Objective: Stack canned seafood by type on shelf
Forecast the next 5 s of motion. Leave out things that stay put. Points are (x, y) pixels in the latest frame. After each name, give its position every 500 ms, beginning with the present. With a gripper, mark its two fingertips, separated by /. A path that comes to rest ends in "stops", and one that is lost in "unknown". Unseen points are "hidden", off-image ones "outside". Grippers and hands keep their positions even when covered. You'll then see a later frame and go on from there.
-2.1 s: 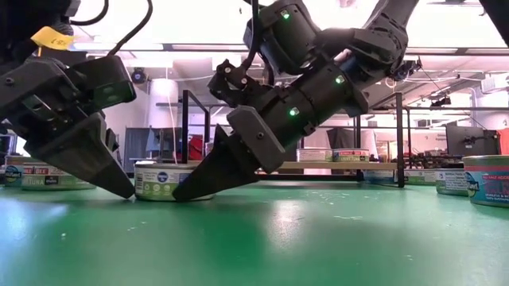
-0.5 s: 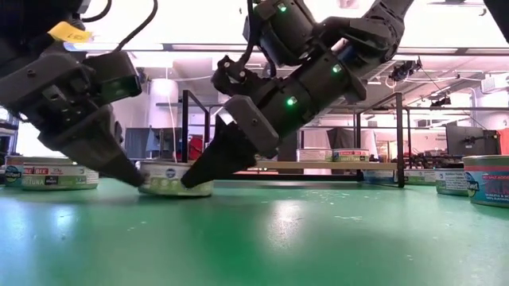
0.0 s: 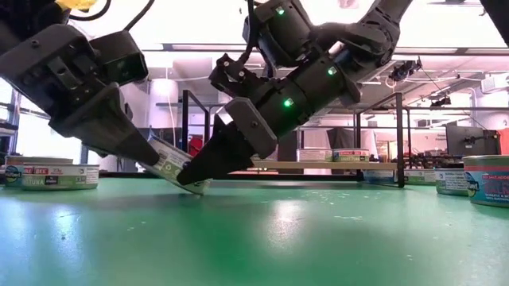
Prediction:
green and white tuna can: (175, 165) (172, 182) (179, 182) (187, 182) (190, 182) (192, 183) (195, 183) (198, 183) stops
robot's left gripper: (160, 161)/(160, 161) (87, 179)/(87, 179) (130, 182)/(130, 182) (159, 180)/(159, 180) (156, 179)/(156, 179) (149, 177)/(149, 177) (150, 172)/(150, 172) (157, 170)/(157, 170) (155, 173)/(155, 173) stops
robot's right gripper: (179, 175)/(193, 169) (194, 196)/(207, 186) (175, 173)/(194, 166) (187, 184)/(204, 179) (191, 190)/(212, 183) (219, 207)/(237, 196) (263, 142)/(273, 147) (231, 131)/(244, 135) (197, 80)/(204, 99) (187, 83)/(189, 105) (194, 94)/(196, 118)

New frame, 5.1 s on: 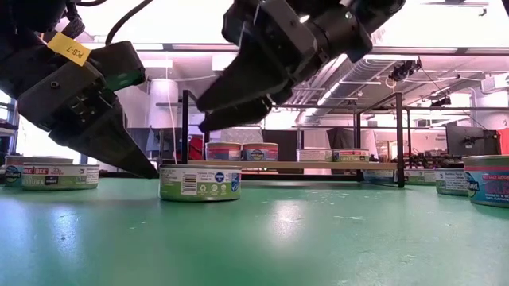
green and white tuna can: (200, 183) (201, 183) (202, 183) (201, 183) (210, 168) (220, 151) (244, 142) (287, 148) (313, 152) stops
robot's left gripper: (153, 175)/(153, 175) (155, 177)/(155, 177) (155, 177)/(155, 177) (165, 167)/(165, 167) (168, 188)/(168, 188) (137, 174)/(137, 174) (136, 163)/(136, 163) (244, 86)/(244, 86) (266, 81)/(266, 81) (264, 86)/(264, 86) (261, 82)/(261, 82)
robot's right gripper: (201, 105)/(202, 128) (212, 162)/(210, 165) (216, 129)/(212, 141) (220, 185)/(219, 186) (199, 191)/(205, 189) (194, 171)/(211, 171) (287, 132)/(301, 126) (308, 145)/(327, 139) (309, 157)/(329, 162) (316, 136)/(337, 142) (299, 132)/(314, 136)

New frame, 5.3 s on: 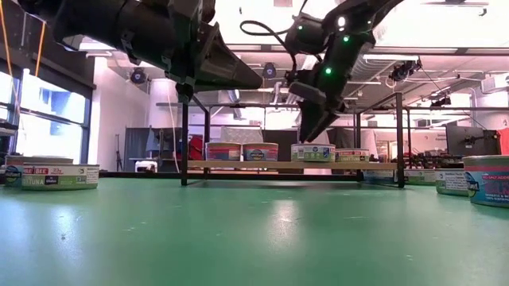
green and white tuna can: (313, 153) (340, 154) (351, 154) (364, 154) (367, 154) (371, 155) (374, 155) (374, 155) (374, 155) (374, 155) (360, 155)
black-framed wooden shelf: (293, 145) (293, 145) (293, 145) (304, 145) (307, 145) (307, 145) (307, 145) (307, 145) (307, 145) (306, 145) (292, 145)
robot's left gripper: (260, 84)/(260, 84) (257, 90)/(257, 90) (256, 90)/(256, 90) (256, 90)/(256, 90) (256, 90)/(256, 90) (256, 90)/(256, 90) (252, 92)/(252, 92) (220, 34)/(220, 34) (216, 32)/(219, 30) (195, 60)/(202, 58) (182, 59)/(183, 59)
robot's right gripper: (302, 141)/(308, 141) (332, 149)/(333, 149) (351, 146)/(351, 146) (373, 146)/(373, 146) (360, 136)/(360, 136) (356, 148)/(356, 148) (346, 127)/(346, 127) (381, 61)/(381, 61) (391, 78)/(403, 78) (378, 105)/(392, 105) (358, 110)/(373, 112)

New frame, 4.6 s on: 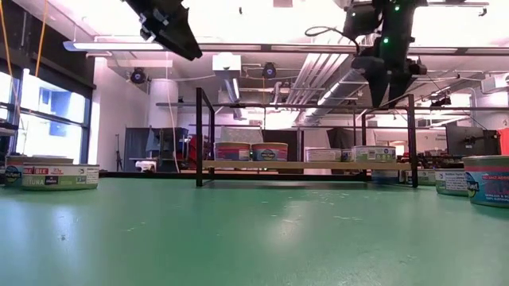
green and white tuna can: (374, 155) (357, 155) (346, 155) (335, 155) (330, 155) stops
black-framed wooden shelf: (306, 145) (289, 145) (277, 145) (267, 145) (262, 145) stops
blue and pink seafood can: (232, 152) (219, 152) (210, 152) (204, 152) (202, 152) stops
blue and pink seafood can: (269, 152) (256, 152) (247, 152) (241, 153) (238, 153) stops
white and green seafood can: (323, 155) (309, 155) (301, 155) (294, 155) (290, 156) stops
green Bumble Bee tuna can: (359, 156) (345, 156) (337, 156) hidden hidden (323, 156) stops
robot's left gripper: (194, 59)/(200, 56) (180, 61)/(181, 62) (171, 91)/(173, 99) (165, 106)/(168, 115) (162, 104)/(165, 113) (159, 89)/(165, 96) (171, 57)/(176, 57) (169, 52)/(173, 51) stops
robot's right gripper: (374, 107)/(388, 108) (355, 109)/(371, 112) (346, 106)/(362, 111) (336, 102)/(352, 108) (329, 102)/(343, 108) (362, 71)/(375, 77) (439, 115)/(448, 110) (424, 146)/(425, 146) (416, 143)/(416, 143) (386, 145)/(386, 145) (389, 165)/(389, 165)

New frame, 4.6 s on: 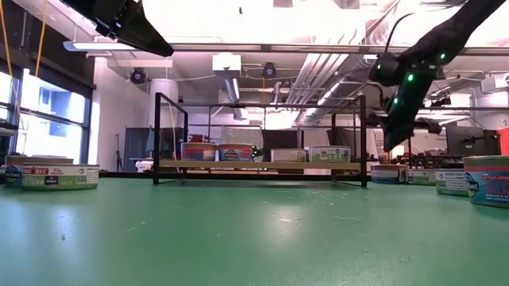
blue and pink can with nutrition label: (389, 174) (399, 175) (408, 175) (419, 176) (422, 176) (372, 176) (254, 177) (203, 177) (198, 177) (197, 177) (208, 177)
green and white seafood can: (423, 176) (432, 177) (441, 177) (453, 177) hidden hidden hidden hidden hidden hidden hidden
robot's left gripper: (169, 53)/(173, 52) (169, 53)/(173, 52) (169, 53)/(173, 52) (169, 53)/(173, 52) (169, 53)/(173, 53) (169, 52)/(173, 52) (166, 13)/(167, 4) (129, 49)/(121, 40) (89, 201)/(61, 215) (148, 185)/(137, 214) (169, 172)/(160, 188)
robot's right gripper: (384, 151)/(384, 151) (390, 166)/(390, 166) (407, 174)/(407, 174) (427, 173)/(427, 173) (432, 175)/(432, 175) (375, 167)/(375, 167) (258, 158)/(258, 158) (273, 20)/(274, 20) (287, 87)/(295, 106) (272, 98)/(283, 121) (267, 102)/(280, 124)

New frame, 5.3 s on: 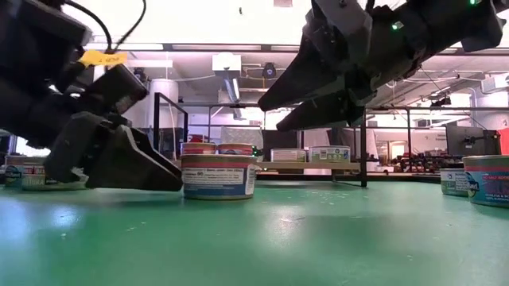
blue and pink can with nutrition label: (219, 177) (239, 177) (274, 179) (273, 178) (273, 178) (277, 178) (283, 178) (289, 179) stops
robot's left gripper: (183, 180)/(179, 188) (221, 175)/(210, 180) (260, 184)/(255, 196) (250, 203)/(246, 204) (254, 199)/(246, 206) (259, 188)/(258, 189) (277, 167)/(282, 165) (277, 168)/(281, 169) (275, 176)/(279, 178) (281, 193)/(282, 208) (290, 180)/(287, 192)
robot's right gripper: (262, 107)/(277, 128) (278, 150)/(301, 164) (276, 185)/(300, 192) (307, 124)/(326, 138) (330, 136)/(342, 152) (301, 151)/(324, 164) (273, 157)/(297, 168) (351, 147)/(371, 155) (329, 182)/(351, 187) (327, 185)/(349, 190) (323, 187)/(346, 191)

